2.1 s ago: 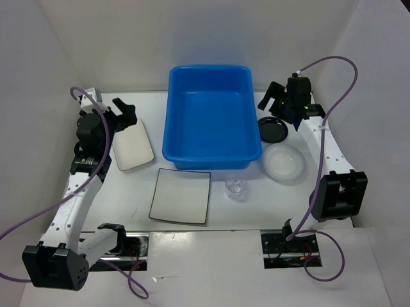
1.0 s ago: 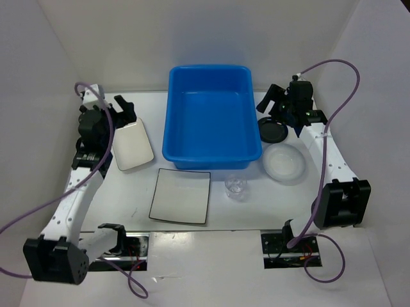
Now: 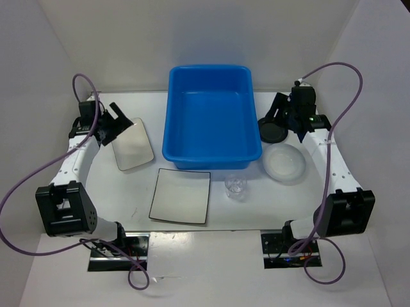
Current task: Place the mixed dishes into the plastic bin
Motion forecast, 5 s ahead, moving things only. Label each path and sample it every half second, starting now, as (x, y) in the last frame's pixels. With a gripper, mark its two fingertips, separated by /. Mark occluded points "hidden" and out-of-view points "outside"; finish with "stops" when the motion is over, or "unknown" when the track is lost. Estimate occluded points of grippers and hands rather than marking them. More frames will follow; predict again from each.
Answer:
clear plastic cup: (236, 187) (236, 187) (236, 187) (236, 187) (234, 187) (233, 191) (229, 161) (219, 124) (224, 130) (229, 138) (230, 141)
robot's left gripper: (116, 136)/(132, 123) (126, 128)/(140, 116) (119, 128)/(132, 115) (117, 130)/(132, 117) (121, 131)/(138, 120) (121, 131)/(139, 121) (122, 132)/(139, 121) (126, 132)/(145, 122) (126, 134)/(145, 125) (125, 134)/(144, 125) (121, 136)/(140, 127)
robot's right gripper: (267, 116)/(282, 122) (253, 149)/(266, 153) (247, 178)/(258, 182) (245, 178)/(253, 181) (241, 188)/(243, 189) (245, 191)/(245, 191) (245, 171)/(245, 171) (227, 124)/(227, 124) (237, 123)/(237, 123) (240, 140)/(240, 140) (238, 137)/(245, 137)

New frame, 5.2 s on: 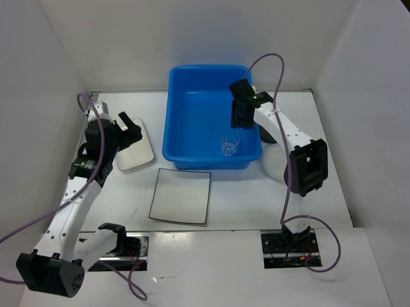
robot's left gripper: (119, 137)/(139, 127) (134, 158)/(147, 152) (149, 184)/(160, 179) (150, 186)/(159, 181) (148, 190)/(156, 184) (148, 189)/(157, 184) (153, 190)/(157, 188) (156, 185)/(157, 185) stops
robot's right gripper: (236, 127)/(244, 128) (245, 110)/(253, 111) (227, 178)/(235, 178) (213, 204)/(221, 204) (207, 207)/(215, 208) (204, 213)/(211, 214) (196, 214)/(204, 216) (197, 211)/(205, 214) (201, 209)/(208, 212) (201, 208)/(209, 212) (196, 205)/(204, 209)

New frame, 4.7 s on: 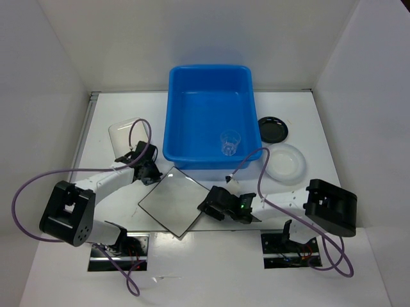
square white plate with black rim: (177, 201) (174, 203) (173, 203) (172, 203) (172, 203) (171, 202) (168, 200) (168, 197) (175, 198) (177, 199) (178, 200)
robot's left gripper: (159, 180)/(159, 180) (155, 182)/(155, 182) (151, 184)/(151, 184) (153, 189)/(153, 189) (155, 188)/(155, 188) (158, 186)/(158, 186) (157, 183)/(157, 183) (155, 182)/(155, 182) (150, 187)/(150, 187) (154, 188)/(154, 188) (155, 187)/(155, 187)
robot's right gripper: (199, 207)/(206, 211) (194, 204)/(201, 208) (193, 204)/(200, 208) (193, 204)/(200, 208) (192, 203)/(200, 208) (191, 203)/(199, 207) (192, 203)/(192, 203) (193, 200)/(193, 200) (202, 201)/(202, 201) (203, 201)/(203, 201) (204, 201)/(205, 202)

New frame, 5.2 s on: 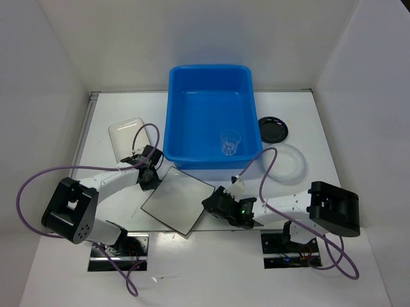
square white plate with black rim: (179, 200) (177, 198) (178, 200) (178, 200) (192, 207) (204, 189) (211, 158) (218, 129) (221, 105) (206, 104) (200, 95)
robot's left gripper: (155, 187)/(155, 187) (155, 187)/(155, 187) (157, 188)/(157, 188) (155, 188)/(158, 187) (150, 189)/(166, 182) (141, 171)/(161, 162) (134, 161)/(154, 151) (130, 156)/(151, 147) (130, 157)/(151, 147) (131, 159)/(152, 150) (131, 160)/(152, 151)
robot's right gripper: (204, 202)/(205, 203) (199, 197)/(202, 198) (197, 197)/(200, 198) (195, 195)/(195, 195) (210, 201)/(210, 201) (227, 189)/(228, 190) (218, 136)/(219, 136) (227, 107)/(228, 107) (235, 93)/(236, 94) (218, 94)/(219, 94) (211, 85)/(212, 85)

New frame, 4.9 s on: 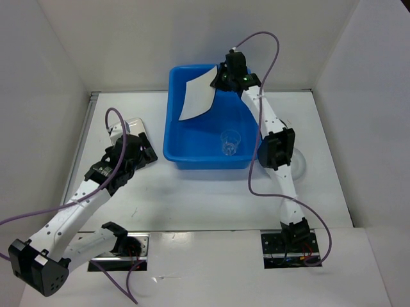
square white plate with black rim: (199, 94) (207, 104) (206, 106) (205, 108) (202, 112) stops
robot's left gripper: (131, 160)/(152, 151) (131, 160)/(152, 151) (131, 162)/(152, 153) (131, 162)/(152, 154) (130, 162)/(151, 153) (130, 163)/(151, 154) (131, 163)/(151, 154) (129, 162)/(150, 153) (111, 149)/(121, 142) (103, 159)/(116, 148) (107, 159)/(118, 149)
robot's right gripper: (212, 85)/(213, 85) (218, 94)/(219, 94) (220, 97)/(222, 98) (219, 102)/(223, 104) (218, 106)/(226, 109) (221, 97)/(231, 101) (220, 72)/(236, 76) (227, 119)/(242, 121) (216, 131)/(230, 131) (219, 134)/(233, 133) (220, 134)/(234, 133)

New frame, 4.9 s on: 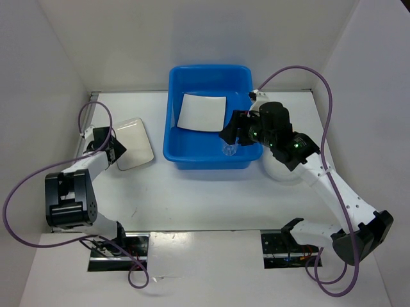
rounded rectangular white plate: (131, 144) (131, 144) (134, 143) (140, 139) (136, 141) (129, 130) (119, 108) (135, 96) (169, 101) (203, 105) (206, 109)
robot's left gripper: (108, 161)/(119, 150) (112, 154)/(122, 145) (120, 148)/(126, 143) (130, 144)/(130, 144) (122, 146)/(122, 146) (117, 144)/(117, 144) (106, 124)/(106, 124) (134, 89)/(134, 89) (179, 101)/(179, 101) (190, 105)/(190, 105) (192, 109)/(192, 109)
robot's right gripper: (220, 134)/(234, 133) (220, 134)/(234, 133) (222, 135)/(236, 135) (222, 135)/(237, 135) (222, 136)/(236, 135) (223, 136)/(237, 135) (223, 137)/(238, 135) (225, 136)/(240, 134) (231, 134)/(246, 132) (236, 133)/(251, 133) (237, 134)/(252, 134)

